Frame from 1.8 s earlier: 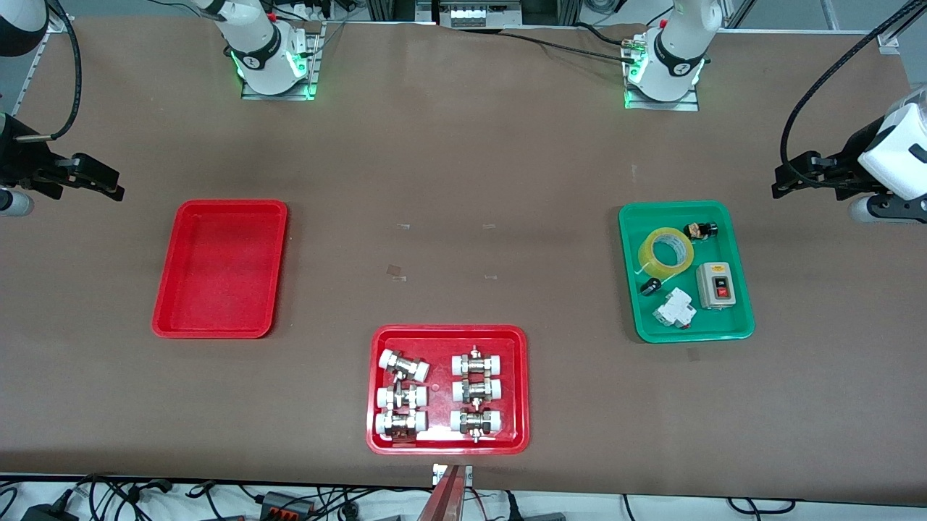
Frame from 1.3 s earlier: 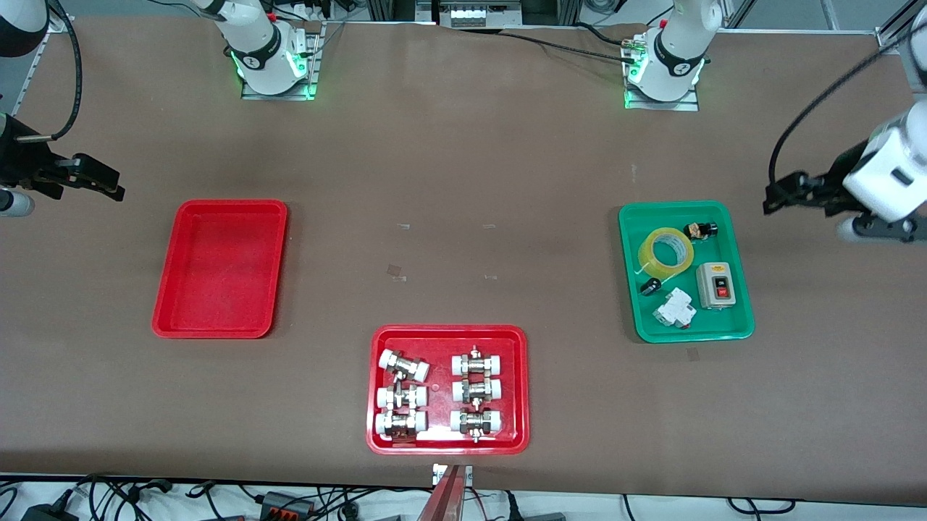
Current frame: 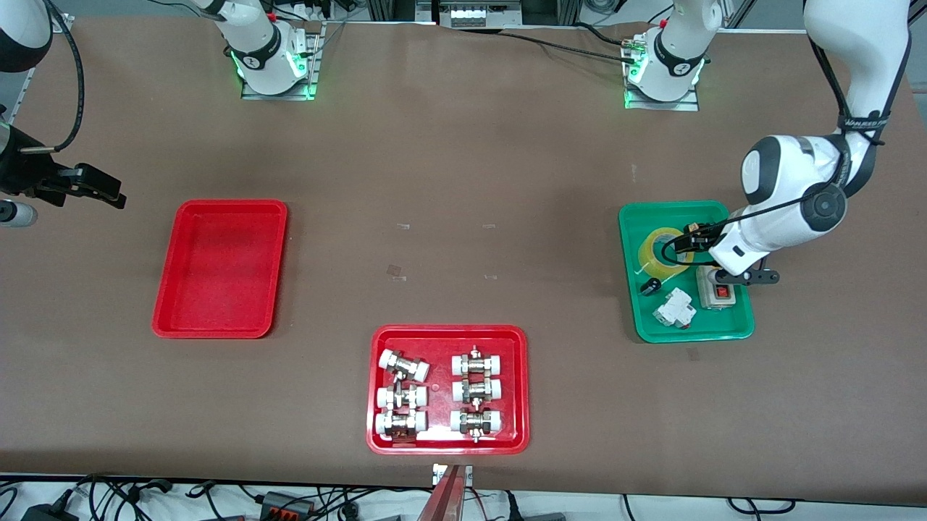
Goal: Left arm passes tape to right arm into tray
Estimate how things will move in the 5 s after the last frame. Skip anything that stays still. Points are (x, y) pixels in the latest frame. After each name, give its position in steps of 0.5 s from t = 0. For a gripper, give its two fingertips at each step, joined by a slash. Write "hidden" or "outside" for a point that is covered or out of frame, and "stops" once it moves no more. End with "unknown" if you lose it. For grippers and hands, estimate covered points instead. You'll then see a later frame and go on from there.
yellow tape roll: (666, 253) (666, 253) (666, 254) (666, 254) (680, 247) (702, 234) (705, 204) (604, 198) (501, 222) (421, 242) (401, 242)
robot's left gripper: (679, 251)/(716, 251) (669, 253)/(705, 253) (669, 252)/(700, 252) (681, 253)/(689, 253) (692, 253)/(700, 253) (720, 235)/(729, 235) (733, 200)/(744, 201) (634, 198)/(645, 201) (508, 228)/(518, 228) (436, 231)/(445, 229) (400, 233)/(407, 230)
robot's right gripper: (65, 201)/(120, 204) (66, 201)/(122, 204) (68, 202)/(124, 203) (69, 202)/(125, 203) (70, 202)/(126, 203) (70, 201)/(126, 203) (71, 195)/(127, 197) (70, 194)/(126, 195) (71, 194)/(126, 196) (180, 225)/(225, 218) (275, 246)/(308, 231)

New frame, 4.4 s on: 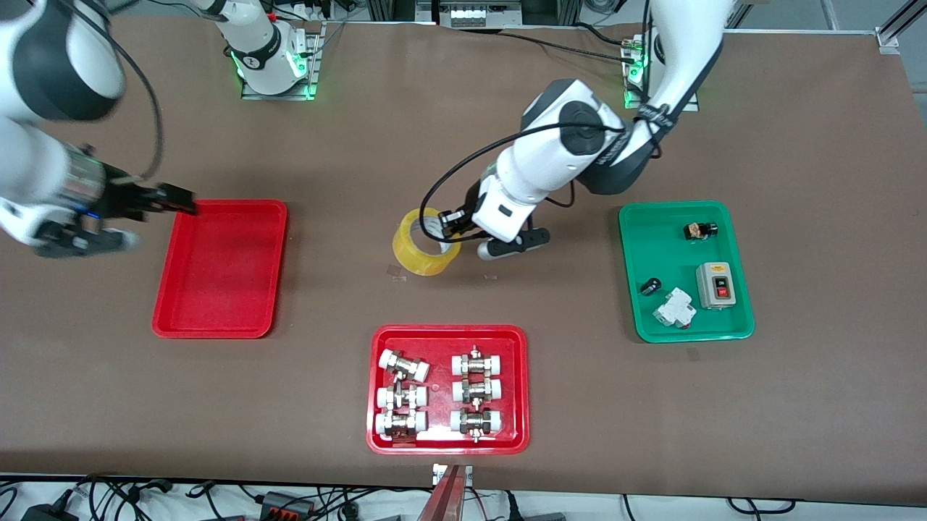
yellow tape roll: (426, 242) (406, 242) (386, 243) (379, 246) (378, 248) (377, 251) (377, 252) (377, 253) (375, 258) (307, 278) (253, 271)
robot's left gripper: (444, 235)/(453, 233) (405, 231)/(413, 229) (397, 233)/(404, 230) (393, 236)/(400, 231) (392, 238)/(399, 234) (391, 239)/(398, 235) (391, 240)/(398, 236) (392, 251)/(409, 242) (438, 274)/(475, 259) (556, 267)/(601, 265) (710, 231)/(761, 233)
robot's right gripper: (146, 216)/(194, 211) (257, 240)/(292, 226) (311, 263)/(337, 242) (338, 265)/(363, 243) (343, 268)/(366, 245) (350, 266)/(372, 243) (360, 260)/(373, 246) (360, 261)/(372, 248) (358, 266)/(371, 253) (294, 288)/(305, 282) (218, 265)/(222, 264)

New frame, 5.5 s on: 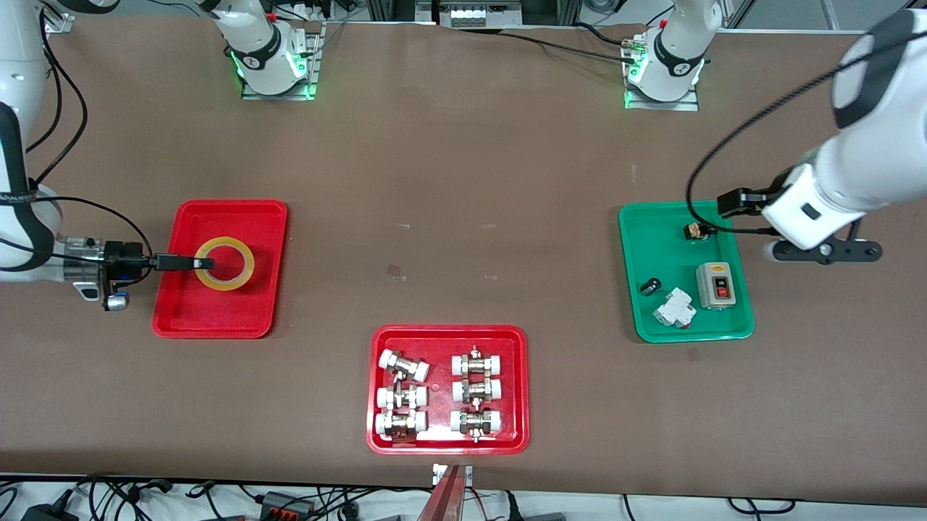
robot's left gripper: (726, 212)/(784, 212) (766, 218)/(823, 218) (759, 223)/(817, 217) (767, 214)/(824, 216) (768, 213)/(825, 215) (758, 209)/(816, 213) (750, 206)/(810, 211) (780, 210)/(840, 211) (778, 210)/(837, 211) (773, 210)/(833, 211) (770, 210)/(830, 212)
robot's right gripper: (212, 262)/(214, 263) (218, 262)/(220, 262) (218, 262)/(220, 261) (206, 263)/(218, 260) (183, 269)/(207, 259) (139, 278)/(174, 269) (79, 256)/(131, 253) (46, 246)/(103, 247) (40, 236)/(102, 237) (61, 224)/(118, 225) (66, 208)/(123, 209)

